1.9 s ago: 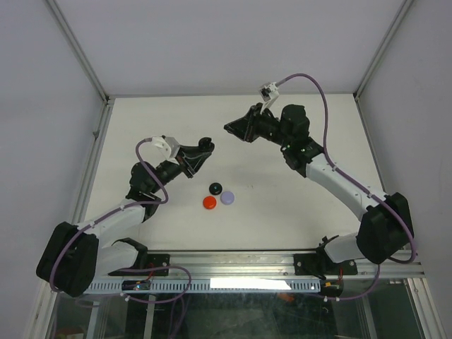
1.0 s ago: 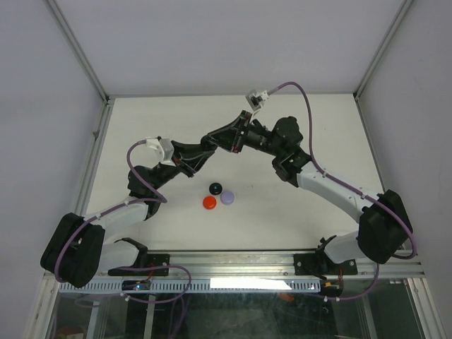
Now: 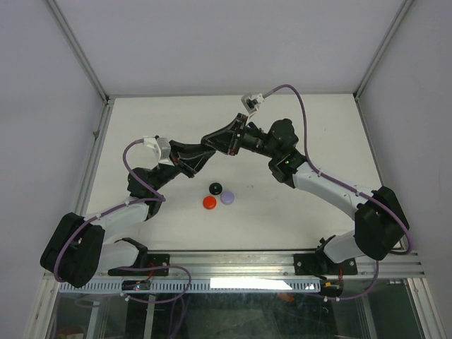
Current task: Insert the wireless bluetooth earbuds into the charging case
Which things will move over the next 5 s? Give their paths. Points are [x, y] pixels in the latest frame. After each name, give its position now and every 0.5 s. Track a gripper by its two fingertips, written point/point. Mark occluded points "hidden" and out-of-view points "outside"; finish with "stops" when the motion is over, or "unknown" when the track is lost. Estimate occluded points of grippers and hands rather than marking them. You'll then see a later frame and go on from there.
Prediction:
black round charging case: [208, 145] [207, 145] [206, 145] [205, 147] [205, 148] [204, 148] [205, 151] [206, 152] [198, 149] [182, 153] [163, 159]
small black earbud: [205, 143] [205, 143] [205, 144] [205, 146] [206, 147] hidden hidden [195, 190] [185, 184] [181, 182] [181, 182]
robot's left gripper: [211, 145]/[214, 149] [210, 146]/[213, 149] [209, 146]/[212, 150] [210, 148]/[213, 152] [208, 150]/[211, 154] [208, 150]/[211, 154] [210, 152]/[213, 157] [210, 154]/[213, 158] [203, 151]/[206, 153] [182, 154]/[187, 155] [161, 160]/[165, 160]
robot's right gripper: [202, 139]/[203, 138] [203, 139]/[204, 137] [204, 139]/[206, 137] [205, 142]/[206, 141] [205, 142]/[206, 141] [203, 143]/[206, 141] [201, 148]/[203, 145] [201, 152]/[203, 147] [210, 151]/[217, 144] [211, 160]/[221, 152] [192, 183]/[196, 172]

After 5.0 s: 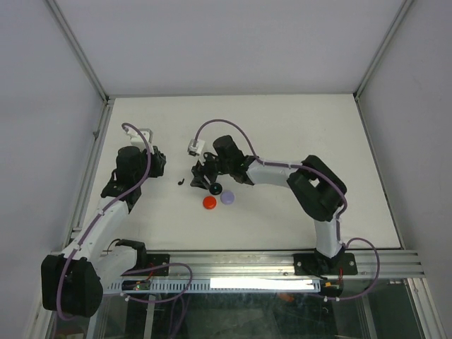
small black earbud: [181, 182] hidden hidden [184, 183] hidden hidden hidden hidden hidden [251, 186] [251, 186]
robot's right gripper: [191, 184]/[195, 173] [178, 188]/[180, 178] [177, 186]/[179, 179] [202, 177]/[203, 174] [189, 182]/[192, 175] [178, 187]/[181, 180] [186, 180]/[187, 178] [226, 169]/[227, 168] [244, 184]/[247, 181] [242, 179]/[248, 175] [245, 184]/[251, 181]

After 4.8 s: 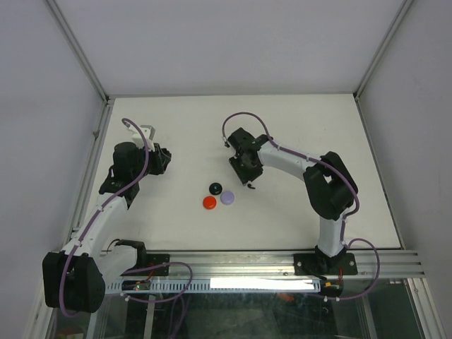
black round charging case: [166, 155] [166, 155] [167, 155] [170, 152] [180, 145] [193, 150] [196, 150] [196, 153] [196, 153] stops
small black earbud: [251, 186] [251, 186] [251, 186] [249, 184] [228, 157] [213, 146] [199, 152] [196, 155] [196, 155] [195, 157] [196, 159]
robot's left gripper: [165, 158]/[169, 158] [165, 158]/[169, 158] [166, 158]/[170, 158] [170, 155]/[174, 157] [181, 149]/[184, 151] [196, 155]/[199, 159] [198, 152]/[201, 157] [199, 154]/[202, 160] stops
robot's right gripper: [244, 184]/[251, 180] [247, 186]/[252, 183] [248, 186]/[251, 184] [247, 183]/[249, 182] [228, 156]/[230, 154] [213, 144]/[214, 142] [200, 151]/[201, 149] [195, 152]/[196, 150] [193, 154]/[194, 152] [193, 155]/[194, 153] [195, 158]/[196, 156]

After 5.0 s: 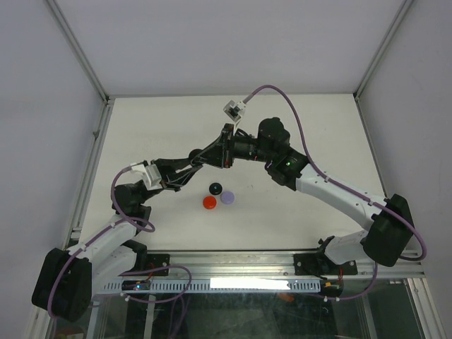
black round charging case: [196, 157] [194, 153] [192, 149] [193, 149] [196, 150] [196, 151] [196, 151] [197, 152] [200, 154] [205, 159] [211, 164]
small black earbud: [196, 160] [196, 154] [197, 149] [198, 150] hidden hidden hidden hidden hidden hidden hidden
robot's left gripper: [199, 158]/[201, 163] [195, 152]/[198, 156] [195, 151]/[198, 155] [196, 151]/[200, 155] [198, 153]/[201, 157] [198, 153]/[201, 156] [198, 153]/[202, 157] [199, 154]/[202, 157] [202, 156]/[205, 160] [207, 163]/[209, 168] [213, 166]/[215, 170]
robot's right gripper: [195, 157]/[196, 156] [197, 150]/[198, 149] [197, 148]/[198, 148] [198, 148]/[201, 147] [198, 148]/[205, 146] [197, 156]/[204, 151] [196, 157]/[202, 151] [193, 163]/[199, 157] [189, 165]/[195, 158] [211, 150]/[218, 140] [206, 167]/[208, 160]

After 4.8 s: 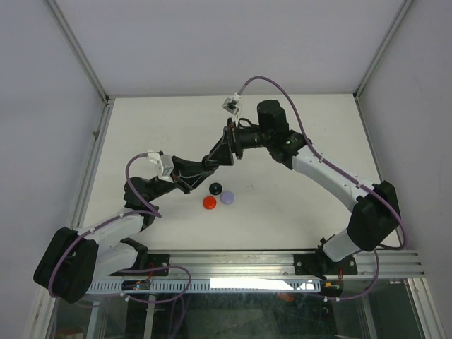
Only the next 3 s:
black round charging case: [210, 162] [213, 166] [207, 177] [201, 191] stops
robot's left gripper: [212, 165]/[214, 169] [214, 167]/[215, 171] [206, 181]/[209, 181] [202, 193]/[206, 191] [188, 187]/[205, 181] [154, 161]/[177, 157] [130, 163]/[156, 160]
robot's right gripper: [206, 162]/[209, 154] [209, 168]/[210, 160] [228, 160]/[240, 153] [245, 169]/[261, 163] [254, 167]/[276, 162] [286, 157]/[313, 158] [316, 156]/[346, 162]

